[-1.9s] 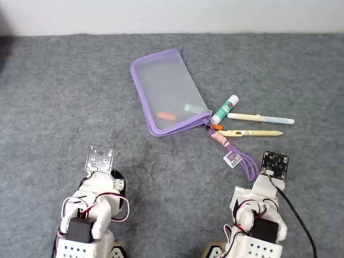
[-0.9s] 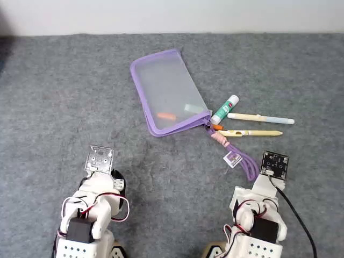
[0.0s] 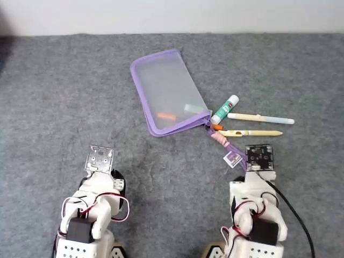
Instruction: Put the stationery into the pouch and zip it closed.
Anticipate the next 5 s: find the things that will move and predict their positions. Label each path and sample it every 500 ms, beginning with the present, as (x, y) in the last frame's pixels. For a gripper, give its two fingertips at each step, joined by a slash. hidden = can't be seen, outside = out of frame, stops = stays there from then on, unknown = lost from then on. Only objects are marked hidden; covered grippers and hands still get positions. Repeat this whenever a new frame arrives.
purple mesh zipper pouch: (169, 92) (169, 92) (169, 92) (169, 92) (169, 92) (169, 92) (172, 94) (183, 95) (198, 93) (185, 97) (139, 112)
left gripper: (109, 176)/(113, 176) (109, 176)/(113, 176) (109, 176)/(113, 176) (109, 176)/(113, 176) (109, 176)/(113, 176) (109, 176)/(113, 176) (109, 176)/(113, 176) (107, 172)/(110, 172) (101, 162)/(105, 161) (87, 149)/(92, 148) (62, 134)/(69, 133)
right gripper: (241, 177)/(249, 178) (239, 153)/(253, 148) (225, 139)/(241, 129) (216, 139)/(230, 128) (216, 140)/(224, 134) (217, 137)/(222, 133) (219, 127)/(224, 122) (222, 109)/(228, 106) (227, 92)/(233, 90) (201, 86)/(208, 83) (144, 94)/(150, 89)

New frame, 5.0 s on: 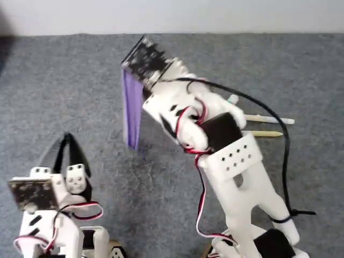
purple mesh zipper pouch: (140, 109) (129, 138) (125, 144) (121, 138) (108, 139) (108, 135) (108, 137) (108, 138) (110, 136) (117, 127) (115, 120)
left gripper: (65, 134)/(69, 133) (46, 137)/(77, 131) (66, 131)/(98, 131) (77, 122)/(106, 128) (82, 140)/(87, 140) (84, 157)/(90, 160) (82, 157)/(87, 160) (80, 158)/(85, 160) (80, 159)/(89, 161) (83, 160)/(101, 162) (82, 157)/(88, 157)
right gripper: (145, 91)/(151, 86) (131, 129)/(136, 123) (124, 133)/(129, 127) (115, 126)/(119, 120) (114, 127)/(119, 120) (149, 152)/(153, 146) (179, 161)/(183, 156) (205, 170)/(209, 165) (214, 173)/(220, 167) (209, 177)/(226, 160) (201, 182)/(220, 163)

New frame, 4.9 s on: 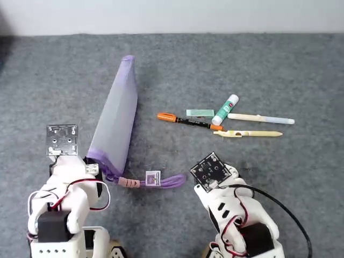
purple mesh zipper pouch: (115, 120) (116, 119) (116, 118) (116, 118) (110, 117) (98, 122) (95, 126) stops
left gripper: (82, 157)/(88, 157) (85, 154)/(92, 154) (86, 153)/(94, 153) (86, 152)/(94, 152) (83, 152)/(90, 151) (77, 153)/(83, 151) (66, 153)/(72, 151) (53, 154)/(59, 152) (53, 155)/(58, 152) (48, 157)/(53, 154) (38, 162)/(44, 159)
right gripper: (203, 182)/(222, 163) (184, 177)/(197, 159) (156, 178)/(169, 161) (129, 181)/(144, 163) (120, 182)/(135, 163) (116, 183)/(131, 164) (110, 180)/(124, 162) (108, 174)/(121, 156) (123, 173)/(135, 156) (120, 189)/(130, 175) (123, 195)/(130, 185)

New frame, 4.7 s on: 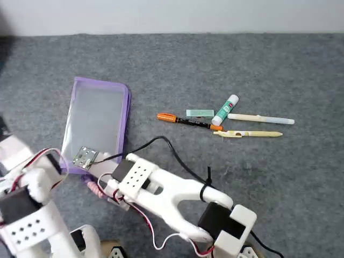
purple mesh zipper pouch: (95, 126) (95, 126) (95, 126) (103, 130) (112, 134) (115, 135) (115, 135) (115, 135) (112, 135) (108, 124) (102, 117)
left gripper: (44, 158)/(50, 155) (34, 165)/(40, 162) (24, 172)/(30, 169) (24, 172)/(30, 169) (24, 172)/(30, 169) (24, 172)/(30, 169) (24, 172)/(30, 169) (24, 172)/(30, 169) (41, 169)/(49, 166) (64, 163)/(86, 160) (73, 153)/(100, 149)
right gripper: (116, 197)/(124, 184) (128, 194)/(134, 186) (140, 192)/(144, 188) (162, 188)/(165, 184) (184, 184)/(187, 180) (182, 183)/(188, 176) (165, 184)/(174, 173) (157, 183)/(165, 175) (152, 168)/(157, 163) (140, 138)/(145, 133) (131, 123)/(135, 118)

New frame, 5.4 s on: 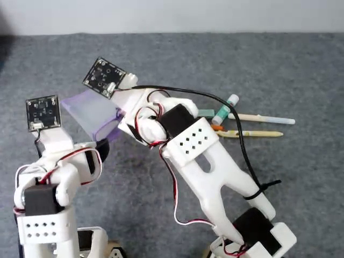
purple mesh zipper pouch: (97, 113) (95, 113) (102, 115) (104, 118) (101, 121) (105, 129) (106, 131) (106, 134) (106, 134) (103, 138) (102, 139)
yellow pen: (248, 133) (248, 133) (248, 133) (248, 133) (248, 133) hidden (248, 133) (248, 133) hidden (255, 154) (211, 136)
left gripper: (77, 144)/(106, 138) (78, 134)/(98, 129) (80, 130)/(89, 128) (75, 132)/(80, 130) (66, 134)/(71, 132) (68, 141)/(73, 139) (69, 144)/(75, 141) (70, 148)/(76, 146) (70, 149)/(76, 147) (67, 151)/(72, 149) (66, 152)/(71, 149)
right gripper: (124, 114)/(128, 109) (125, 115)/(129, 110) (131, 117)/(136, 112) (147, 113)/(151, 108) (160, 109)/(167, 100) (203, 119)/(219, 108) (223, 122)/(241, 111) (224, 134)/(238, 122) (226, 136)/(232, 130) (228, 133)/(232, 129) (193, 113)/(202, 109)

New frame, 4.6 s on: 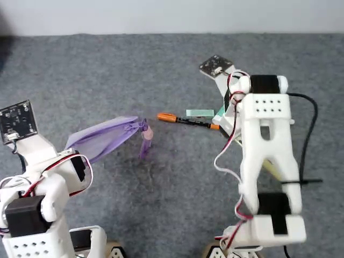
yellow pen: (255, 154) (200, 132) (145, 109) (110, 109) (96, 126) (102, 144) (101, 141) stops
cream and blue pen: (261, 118) (261, 118) (261, 118) (261, 118) (261, 118) (261, 118) (261, 118) (261, 118) (261, 118) (259, 126) (255, 137)
right gripper: (228, 132)/(233, 128) (184, 108)/(194, 105) (139, 84)/(155, 81) (105, 88)/(121, 83) (85, 113)/(97, 106) (91, 116)/(109, 99) (167, 95)/(175, 92) (209, 110)/(221, 101) (234, 120)/(246, 108) (236, 120)/(243, 112) (241, 112)/(246, 108)

